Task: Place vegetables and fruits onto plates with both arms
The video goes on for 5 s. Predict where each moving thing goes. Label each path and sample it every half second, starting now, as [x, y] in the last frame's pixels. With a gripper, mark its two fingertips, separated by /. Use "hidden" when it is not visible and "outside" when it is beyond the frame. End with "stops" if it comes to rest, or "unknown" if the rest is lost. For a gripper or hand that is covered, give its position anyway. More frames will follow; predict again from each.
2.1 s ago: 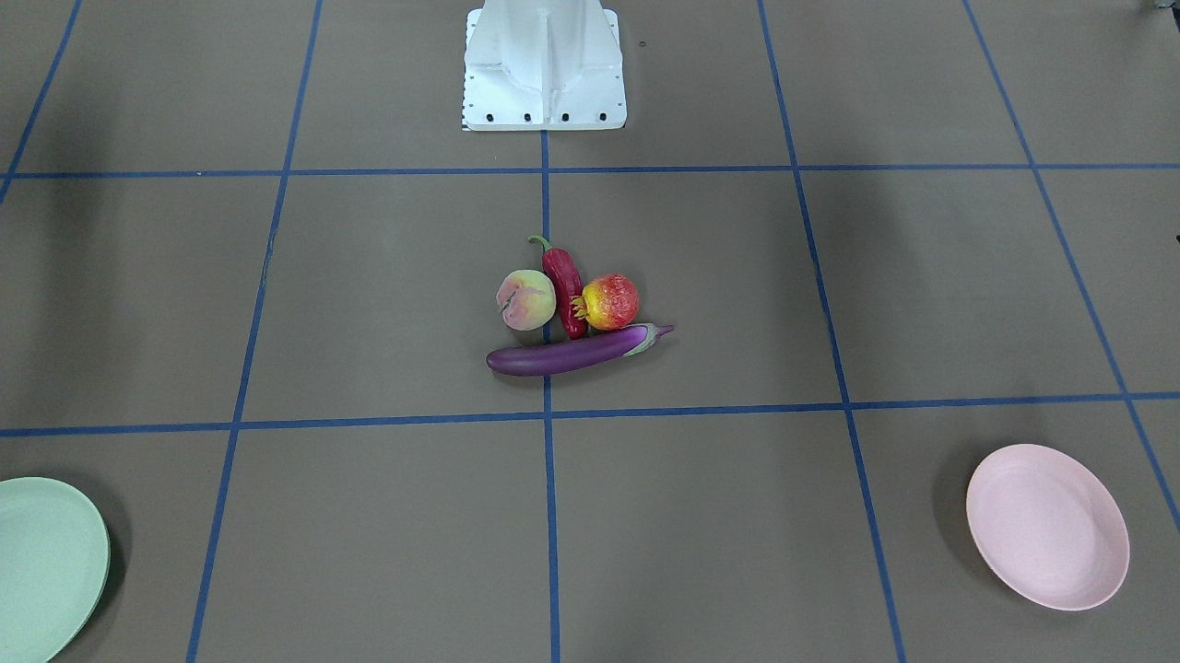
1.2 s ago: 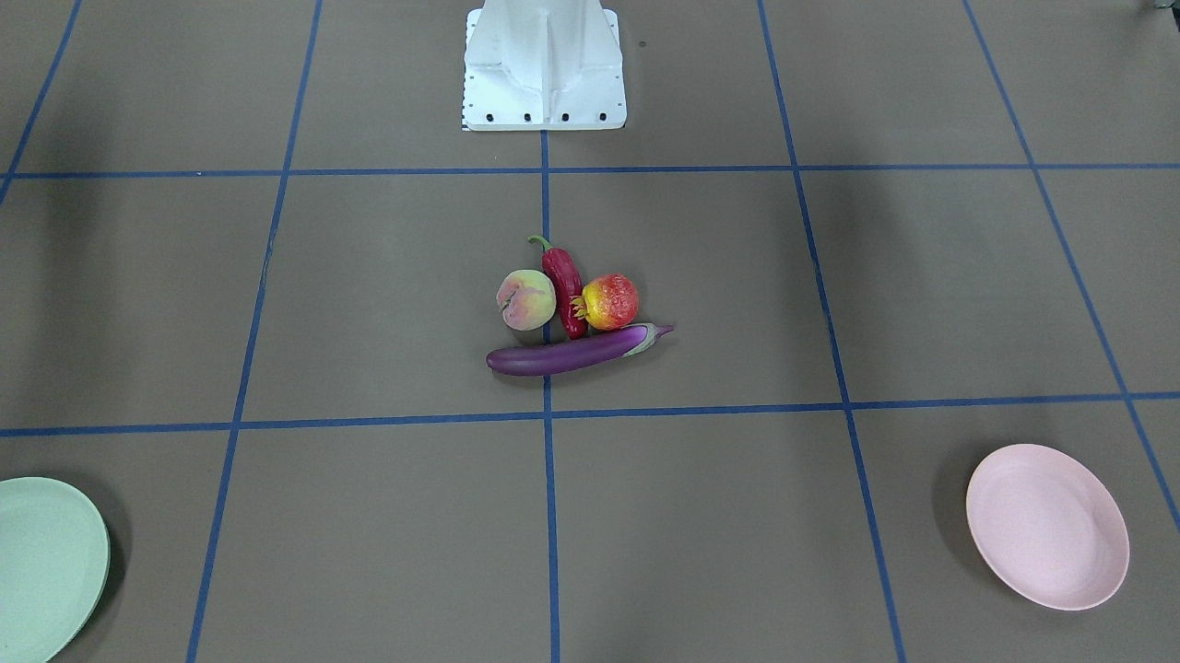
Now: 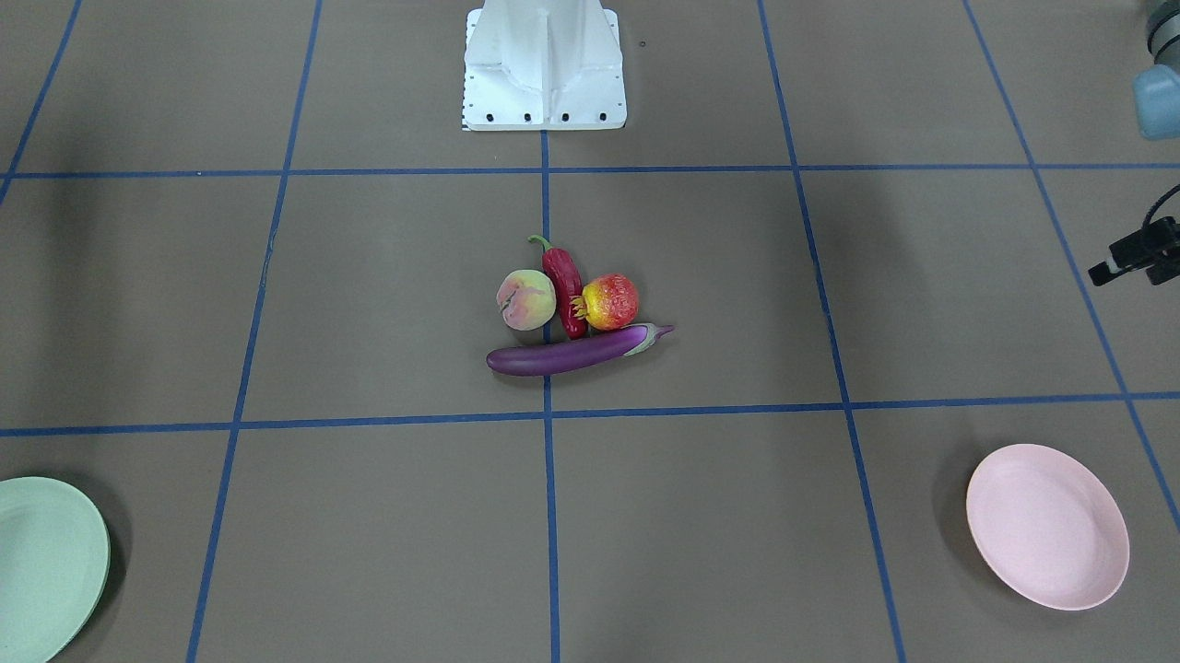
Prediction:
purple eggplant: [577, 354] [577, 354] [577, 354] [577, 354] [577, 354] [577, 354] [577, 354] [577, 353] [577, 352] [583, 356] [682, 397]
robot's left gripper: [1139, 282]/[1087, 282] [986, 305]/[940, 319] [825, 313]/[785, 351] [684, 314]/[658, 368] [579, 327]/[562, 388] [555, 328]/[544, 388] [552, 328]/[544, 382] [557, 332]/[548, 382] [559, 333]/[551, 379] [562, 344]/[556, 378] [573, 370]/[568, 395]

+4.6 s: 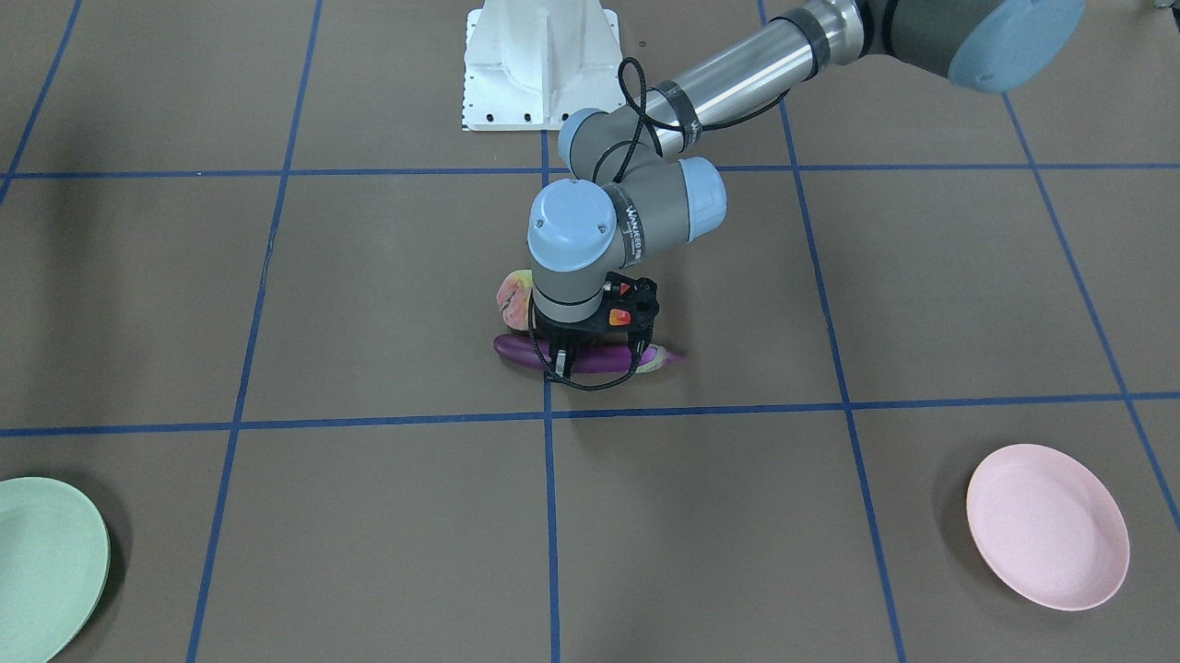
purple eggplant: [584, 357] [711, 408] [838, 460] [952, 495] [1055, 514] [1113, 529] [1103, 535] [1093, 541] stops
robot's left gripper: [563, 351]/[558, 378] [585, 381]/[579, 406] [756, 439]/[744, 465] [991, 488]/[974, 509] [1110, 507]/[1091, 526] [1095, 511]/[1075, 529] [1088, 507]/[1050, 538] [1087, 511]/[1038, 554] [1079, 514]/[1032, 558] [1072, 513]/[1027, 559] [1068, 511]/[1022, 557]
robot's right gripper: outside outside outside outside [56, 223]/outside [163, 235]/[94, 248] [291, 242]/[221, 247] [409, 236]/[343, 231] [496, 257]/[447, 237] [519, 284]/[487, 255] [528, 303]/[503, 271]

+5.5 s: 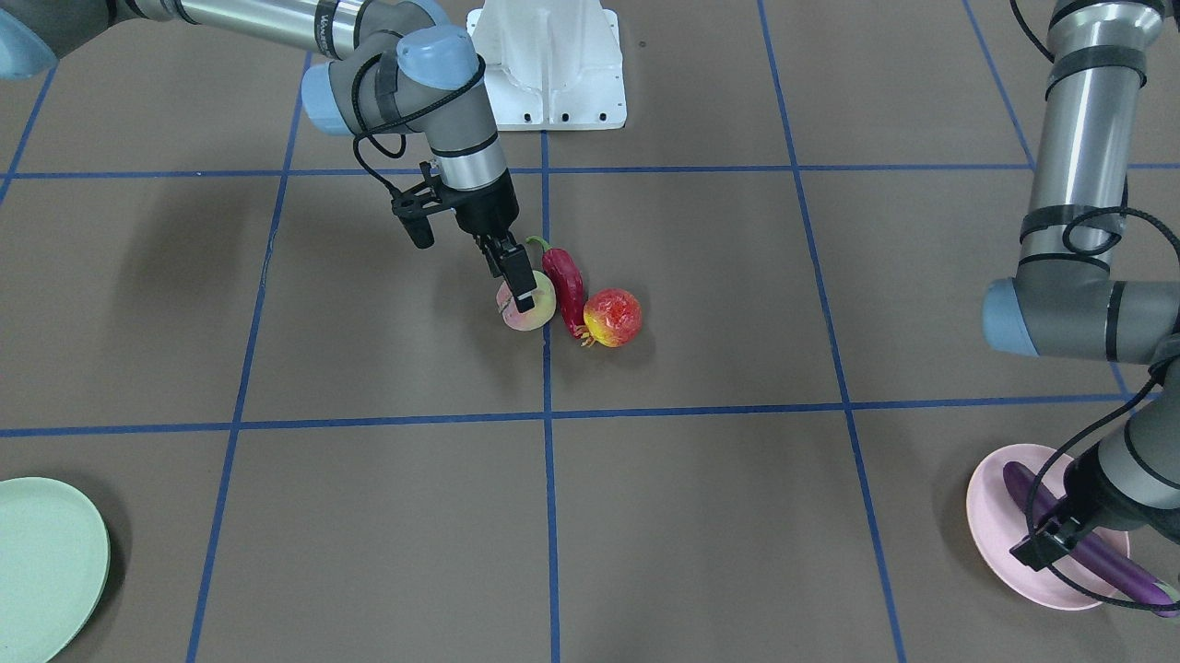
yellow-pink peach: [525, 300] [527, 302] [528, 303] [446, 345] [285, 426] [147, 490] [47, 528] [4, 548] [1, 553] [8, 546] [15, 540]
red chili pepper: [566, 287] [566, 287] [566, 287] [566, 287] [566, 287] [566, 287] [566, 287] [564, 289] [566, 293] [585, 304] [615, 320]
robot's left gripper: [1064, 511]/[1019, 557] [1060, 511]/[1016, 558] [1011, 497]/[969, 547] [867, 424]/[823, 469] [681, 318]/[633, 359] [589, 248]/[536, 283] [583, 274]/[533, 307] [584, 280]/[535, 313] [569, 290]/[539, 309] [551, 291]/[536, 300] [633, 326]/[617, 337]
robot's right gripper: [527, 309]/[502, 276] [537, 316]/[512, 283] [540, 313]/[517, 285] [497, 334]/[473, 304] [319, 431]/[288, 394] [140, 521]/[103, 477] [29, 567]/outside outside outside [3, 586]/outside [147, 539]/[100, 490]

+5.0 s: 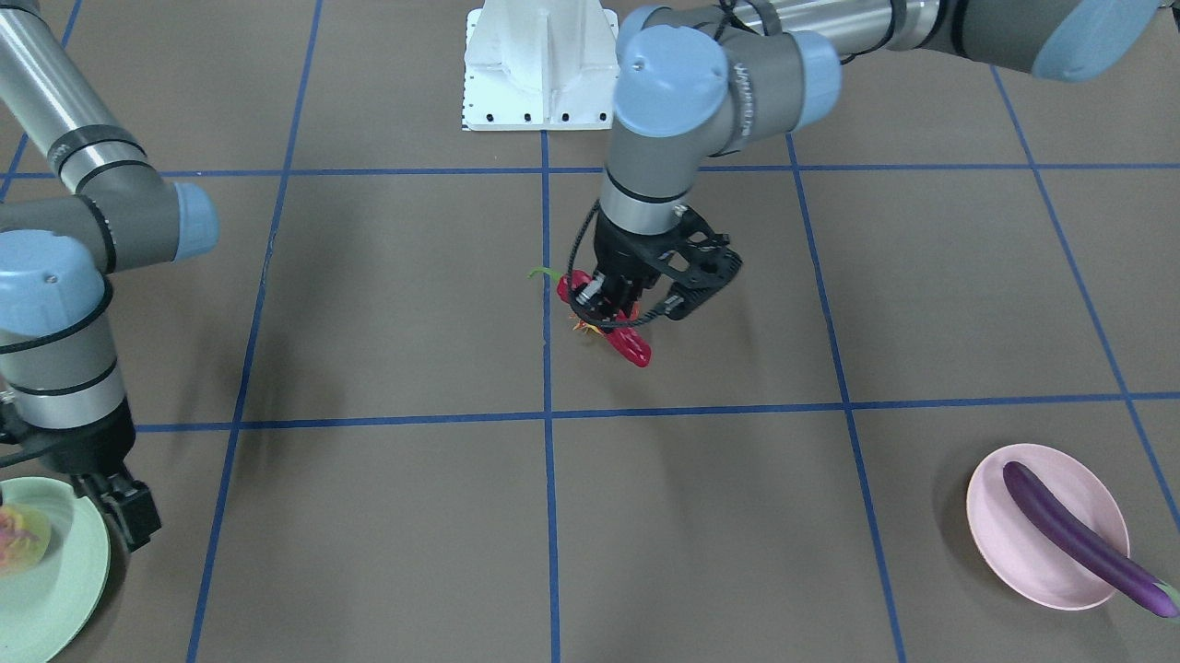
red chili pepper: [603, 315] [798, 404] [992, 493] [1018, 513] [1018, 523] [1018, 532] stops
red pomegranate: [607, 309] [607, 309] [607, 309] [607, 309] [607, 309] [607, 309] [608, 310] [608, 312] [607, 316] [605, 320] [509, 383]
robot's left gripper: [621, 320]/[605, 331] [850, 424]/[836, 438] [1021, 507]/[1008, 521] [1070, 510]/[1046, 533] [1080, 504]/[1031, 550] [1048, 489]/[1002, 538] [1043, 475]/[998, 526] [1043, 473]/[998, 524] [1041, 473]/[997, 525] [1038, 473]/[995, 525] [1041, 448]/[996, 496]
robot's right gripper: [133, 545]/[86, 496] [364, 400]/[325, 359] [517, 291]/[481, 256] [565, 271]/[528, 239] [592, 301]/[559, 267] [601, 307]/[574, 272] [609, 303]/[583, 268] [620, 309]/[596, 274] [622, 312]/[599, 279] [622, 315]/[603, 290] [543, 373]/[516, 346]

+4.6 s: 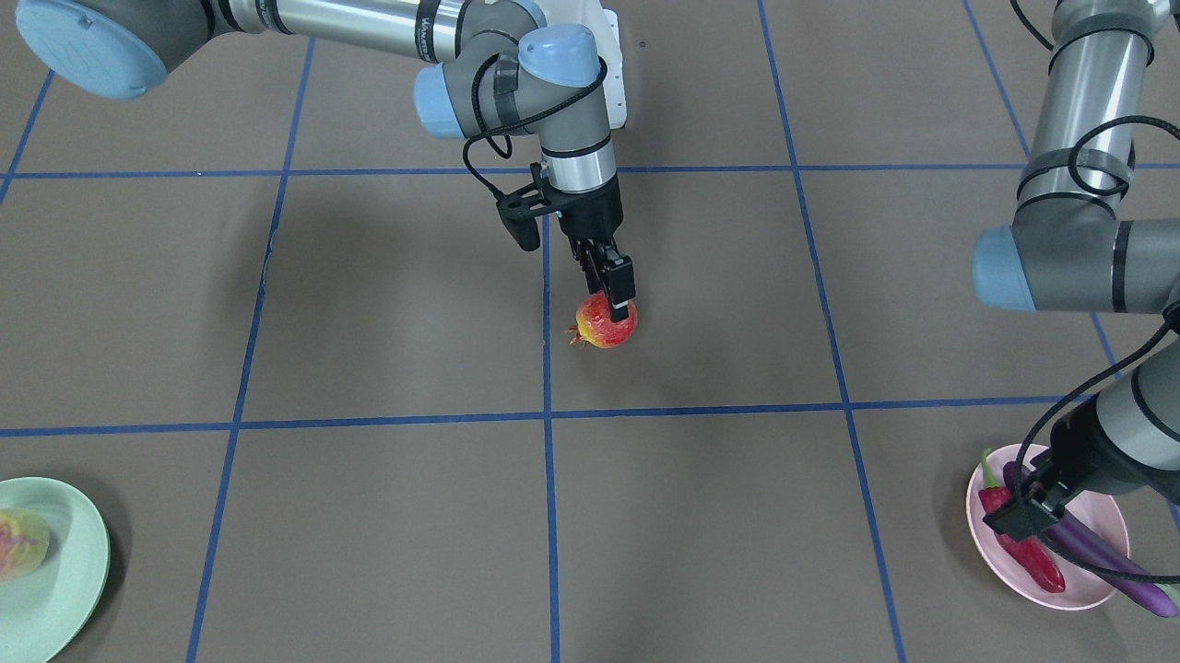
red pomegranate: [605, 320] [480, 402] [222, 514] hidden hidden hidden hidden hidden hidden hidden hidden
robot's left gripper: [1038, 471]/[994, 524] [1041, 438]/[996, 484] [1033, 410]/[986, 450] [1011, 403]/[963, 440] [988, 398]/[939, 434] [989, 401]/[938, 437] [988, 400]/[936, 435] [992, 375]/[938, 403] [1035, 326]/[971, 336] [1097, 306]/[1029, 310] outside/[1107, 296]
robot's right gripper: [619, 319]/[598, 295] [504, 400]/[476, 371] [236, 525]/[203, 486] [62, 608]/[31, 563] outside outside outside outside outside outside outside

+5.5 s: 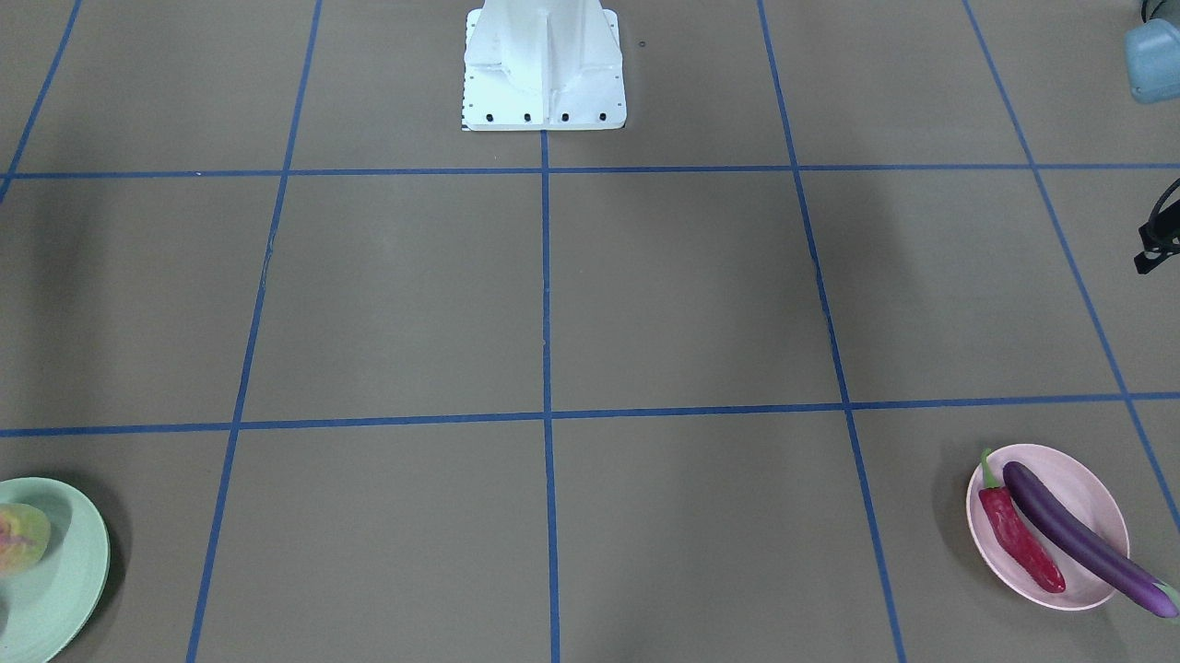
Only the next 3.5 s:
robot's left gripper: outside/[1139, 270] outside/[1158, 246] outside/[1161, 225] outside/[1162, 218] outside/[1166, 213] outside outside/[1175, 219] outside

